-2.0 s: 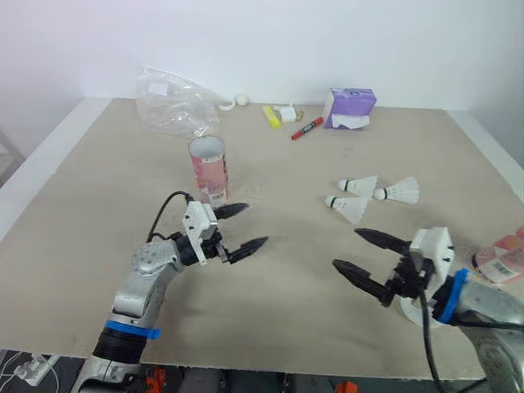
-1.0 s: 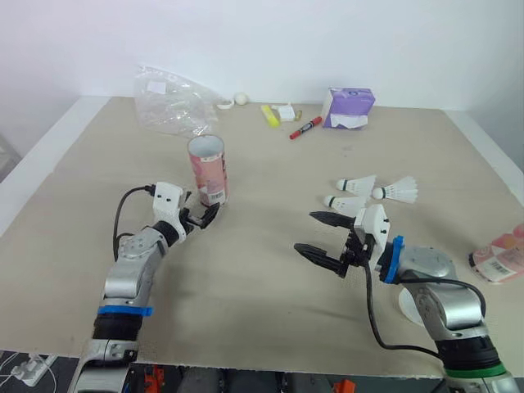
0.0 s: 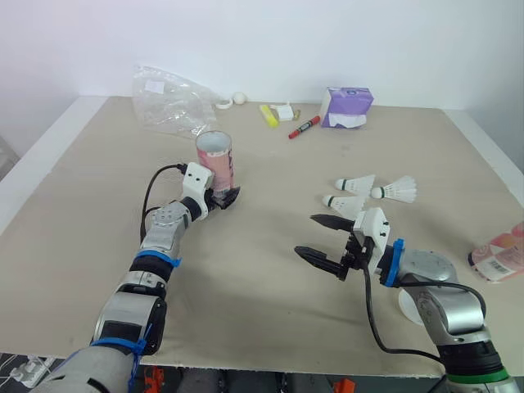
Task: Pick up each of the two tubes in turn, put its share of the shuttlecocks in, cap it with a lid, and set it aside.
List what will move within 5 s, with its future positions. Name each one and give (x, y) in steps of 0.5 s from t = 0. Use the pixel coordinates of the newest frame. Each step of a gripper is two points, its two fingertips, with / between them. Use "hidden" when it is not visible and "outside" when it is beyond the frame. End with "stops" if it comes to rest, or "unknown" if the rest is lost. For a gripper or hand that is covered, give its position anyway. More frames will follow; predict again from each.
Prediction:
pink shuttlecock tube: (216, 165) (236, 188) (255, 211) (274, 233) (281, 240) (286, 244) stops
white shuttlecock: (348, 207) (348, 207) (348, 207) (348, 207) (348, 207) (348, 207) (349, 207) (350, 205) (350, 212) (348, 223) (329, 233)
left gripper: (209, 180)/(240, 187) (227, 199)/(250, 214) (246, 219)/(259, 242) (262, 238)/(266, 268) (264, 242)/(266, 272) (266, 244)/(267, 274) (267, 245)/(268, 275) stops
right gripper: (309, 216)/(294, 248) (312, 225)/(298, 260) (315, 233)/(303, 272) (318, 243)/(307, 285) (335, 233)/(319, 264) (355, 219)/(332, 237) (366, 209)/(340, 218) (364, 204)/(340, 210) (359, 213)/(343, 219) (353, 232)/(346, 238) (380, 209)/(363, 225)

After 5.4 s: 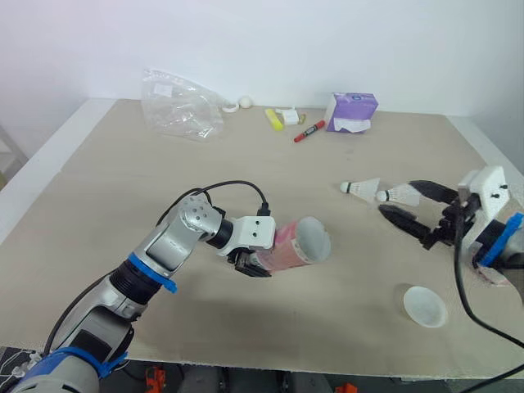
white shuttlecock: (399, 192) (401, 193) (401, 193) (401, 194) (401, 194) (404, 195) (409, 196) (377, 187) (343, 213) (316, 226) (312, 230)
right gripper: (409, 183)/(378, 207) (417, 182)/(394, 190) (415, 184)/(393, 185) (409, 187)/(386, 191) (402, 190)/(382, 197) (399, 196)/(392, 199) (404, 202)/(398, 205) (382, 200)/(376, 205) (353, 223)/(348, 230) (361, 200)/(348, 226) (394, 183)/(365, 201)

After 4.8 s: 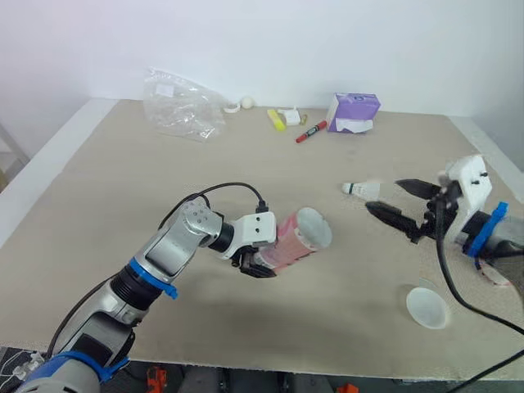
white shuttlecock: (365, 190) (365, 190) (365, 190) (365, 190) (370, 183) (366, 180) (342, 207) (324, 230) (322, 233) hidden hidden
round white plastic lid: (429, 309) (429, 309) (429, 309) (429, 309) (429, 309) (429, 309) (429, 309) (429, 309) (427, 307) (423, 304) (415, 300)
right gripper: (395, 182)/(365, 204) (392, 184)/(365, 196) (377, 188)/(350, 201) (358, 186)/(345, 191) (362, 182)/(355, 185) (356, 191)/(352, 195) (336, 211)/(335, 226) (335, 208)/(332, 240) (340, 196)/(333, 230) (307, 222)/(305, 235) (289, 233)/(289, 238)

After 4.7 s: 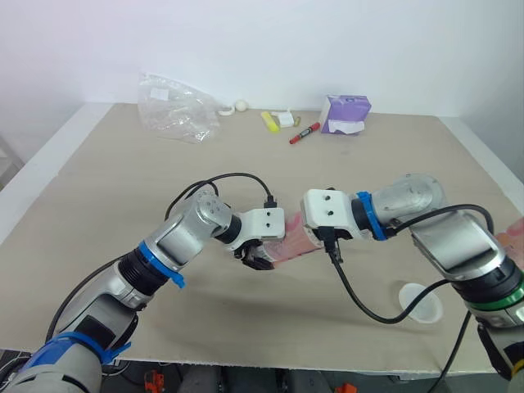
pink shuttlecock tube: (296, 237) (296, 237) (302, 236) (306, 233) (304, 238) stops
white shuttlecock: hidden hidden (321, 227) (318, 219) (309, 224) (309, 228) (309, 228) (308, 227) (308, 227) (311, 227) hidden
round white plastic lid: (421, 303) (420, 303) (430, 309) (432, 312) (432, 312) (432, 312) (427, 302) (412, 278) (398, 255) (316, 216) (314, 219)
left gripper: (274, 238)/(274, 269) (273, 238)/(274, 269) (281, 239)/(283, 270) (292, 238)/(299, 269) (302, 241)/(310, 274) stops
right gripper: (294, 233)/(294, 237) (304, 229)/(303, 234) (343, 224)/(342, 229) (389, 240)/(387, 245) (410, 260)/(408, 265) (426, 266)/(417, 285) (430, 264)/(417, 291) (414, 248)/(407, 264) (399, 233)/(396, 237) (312, 189)/(311, 196) (309, 194)/(309, 201)

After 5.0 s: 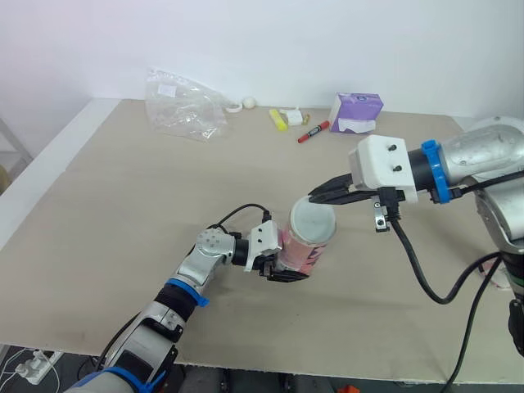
round white plastic lid: (314, 219) (316, 211) (316, 220) (318, 223) (317, 222) (316, 221) (314, 222) (312, 223) (307, 223) (300, 223) (301, 223)
left gripper: (303, 242)/(309, 276) (303, 242)/(309, 276) (303, 242)/(310, 276) (304, 242)/(310, 277) (304, 242)/(310, 276) (304, 242)/(310, 276) (303, 242)/(310, 276) (301, 242)/(309, 276) (298, 242)/(305, 278) (291, 239)/(295, 279) (272, 230)/(274, 269)
right gripper: (309, 194)/(309, 201) (311, 185)/(311, 192) (310, 194)/(310, 200) (311, 200)/(311, 206) (311, 196)/(312, 202) (312, 192)/(312, 199) (307, 201)/(306, 208) (302, 213)/(301, 219) (330, 219)/(325, 232) (357, 231)/(346, 257) (322, 245)/(306, 278)

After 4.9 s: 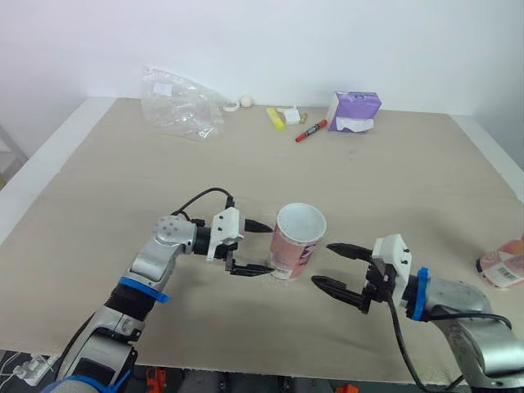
pink shuttlecock tube: (296, 242) (296, 242) (284, 238) (271, 235) (272, 232) (274, 231) (272, 232) (285, 228) (370, 223) (468, 225) (475, 229)
round white plastic lid: (301, 223) (301, 223) (288, 219) (275, 215) (275, 212) (277, 211) (274, 211) (289, 208) (381, 203) (491, 205) (499, 210)
left gripper: (274, 231)/(275, 269) (264, 227)/(269, 267) (257, 228)/(263, 269) (251, 230)/(257, 271) (251, 233)/(257, 273) (251, 235)/(257, 273) (250, 234)/(256, 273) (250, 234)/(257, 273) (257, 231)/(263, 269) (267, 225)/(274, 265) (269, 226)/(276, 267)
right gripper: (326, 246)/(311, 278) (305, 245)/(286, 277) (291, 241)/(270, 272) (277, 237)/(255, 268) (277, 234)/(253, 264) (274, 232)/(250, 261) (270, 234)/(248, 259) (280, 231)/(258, 255) (356, 227)/(329, 243) (448, 230)/(417, 236) (455, 233)/(425, 238)

